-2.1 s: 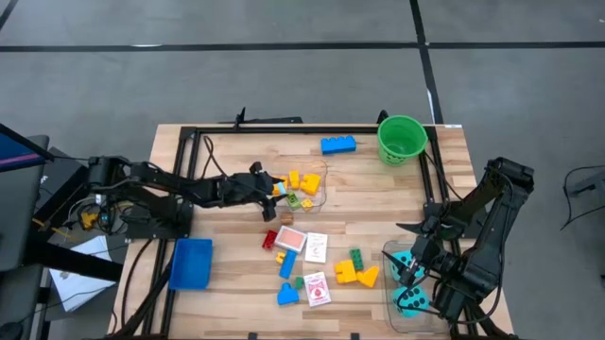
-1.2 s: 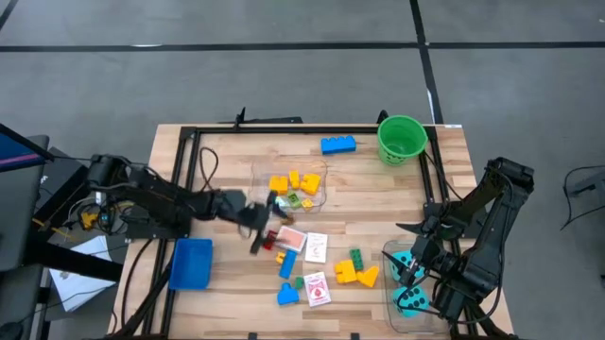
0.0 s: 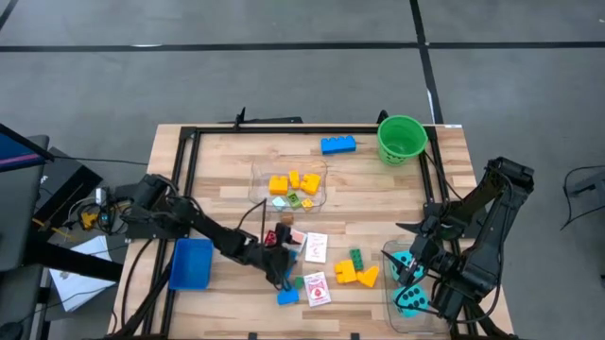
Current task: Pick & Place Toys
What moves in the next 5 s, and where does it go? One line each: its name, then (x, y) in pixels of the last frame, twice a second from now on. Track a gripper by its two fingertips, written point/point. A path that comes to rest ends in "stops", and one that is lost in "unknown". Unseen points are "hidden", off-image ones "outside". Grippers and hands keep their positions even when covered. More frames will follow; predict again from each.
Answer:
brown wooden block: (286, 218) (286, 217) (286, 217) (286, 216) hidden hidden (272, 208) stops
red-backed playing card box: (290, 239) (290, 236) (289, 233) (287, 230) (283, 226) (279, 222) stops
narrow blue brick: (287, 263) (287, 262) (287, 261) (288, 258) (289, 252) (290, 246) stops
robot's left gripper: (300, 243)/(297, 259) (299, 238)/(297, 255) (298, 231)/(297, 248) (295, 222)/(294, 238) (291, 217)/(292, 232) (288, 220)/(289, 229) (272, 219)/(276, 229) (255, 236)/(258, 256) (257, 244)/(259, 261) (246, 241)/(249, 258) (245, 242)/(247, 257)

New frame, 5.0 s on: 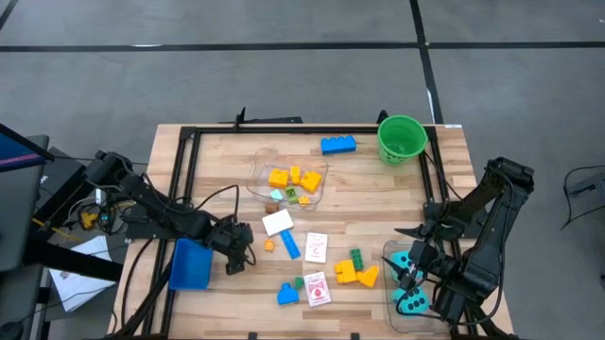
red brick: hidden hidden hidden (280, 239) (286, 205) (280, 170) (279, 171) (278, 169) (276, 168) (280, 184) (282, 195)
robot's left gripper: (245, 242)/(247, 257) (244, 244)/(245, 251) (244, 246)/(244, 247) (262, 256)/(262, 256) (290, 210)/(290, 210) (284, 180)/(284, 180) (284, 179)/(284, 179) (282, 175)/(284, 180) (282, 174)/(287, 185) (280, 170)/(286, 180) (282, 222)/(280, 234)

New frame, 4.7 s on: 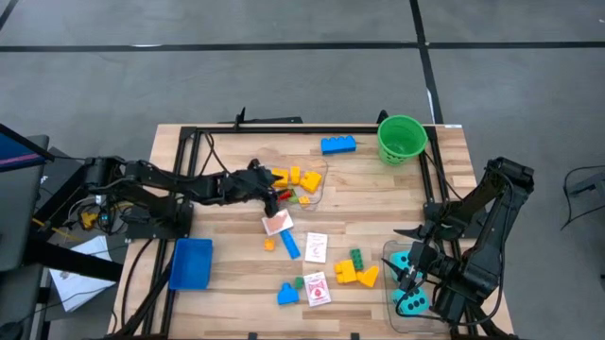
small orange brick: (269, 245) (269, 245) (269, 245) (269, 246) (269, 246) hidden hidden hidden (282, 203) (280, 185) (279, 175)
robot's left gripper: (284, 179)/(289, 189) (275, 246)/(272, 256) (275, 250)/(274, 258) (274, 247)/(274, 255) (273, 247)/(273, 254) (271, 246)/(272, 253) (271, 246)/(272, 253) (271, 248)/(271, 248) (285, 239)/(285, 239) (287, 178)/(287, 178) (287, 180)/(287, 180)

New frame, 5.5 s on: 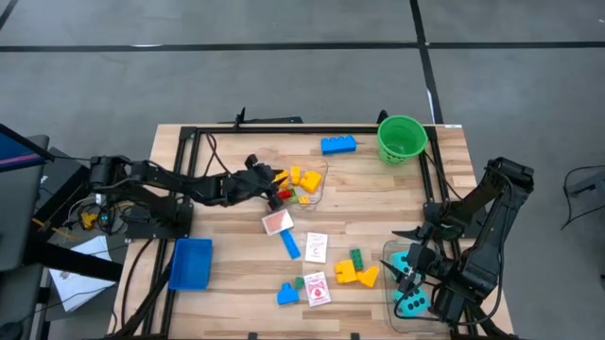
small orange brick: (280, 178) (279, 186) (279, 187) (281, 189) (285, 191) stops
robot's left gripper: (284, 171)/(287, 177) (268, 170)/(269, 172) (247, 176)/(247, 176) (247, 172)/(247, 172) (253, 179)/(253, 179) (258, 188)/(258, 188) (247, 195)/(247, 195) (260, 211)/(260, 211) (267, 207)/(267, 207) (261, 219)/(261, 219) (260, 216)/(260, 225)

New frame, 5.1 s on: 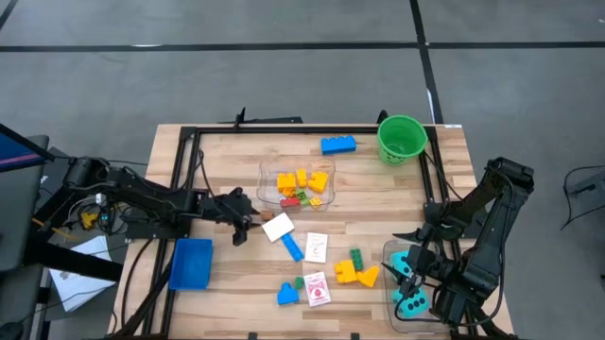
brown wooden block: (267, 215) (267, 215) (267, 215) (267, 216) (266, 220) (265, 221) (274, 179) (277, 181) (276, 187) (274, 192) (273, 193)
robot's left gripper: (259, 214)/(261, 225) (257, 208)/(260, 218) (259, 208)/(262, 218) (267, 213)/(270, 223) (266, 219)/(267, 225) (268, 217)/(268, 225) (276, 175)/(280, 182) (281, 177)/(284, 184) (280, 176)/(285, 185) (288, 220)/(285, 230) (282, 265)/(277, 274)

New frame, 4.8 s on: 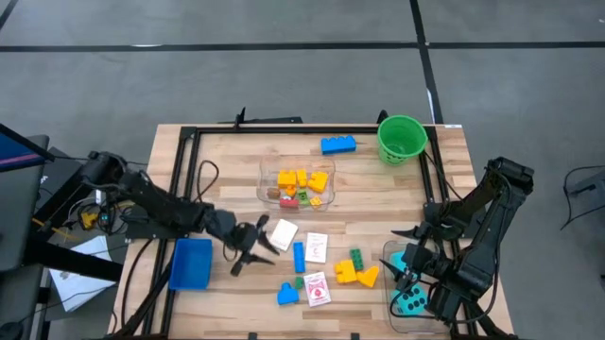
stepped blue block: (287, 295) (287, 295) (287, 295) (287, 295) (289, 296) (292, 301) (296, 306) stops
robot's left gripper: (279, 256)/(275, 264) (285, 265)/(280, 276) (291, 260)/(287, 272) (287, 272)/(282, 284) (285, 279)/(281, 290) (292, 287)/(288, 299) (289, 299)/(283, 310) (290, 286)/(285, 298) (299, 279)/(294, 292) stops

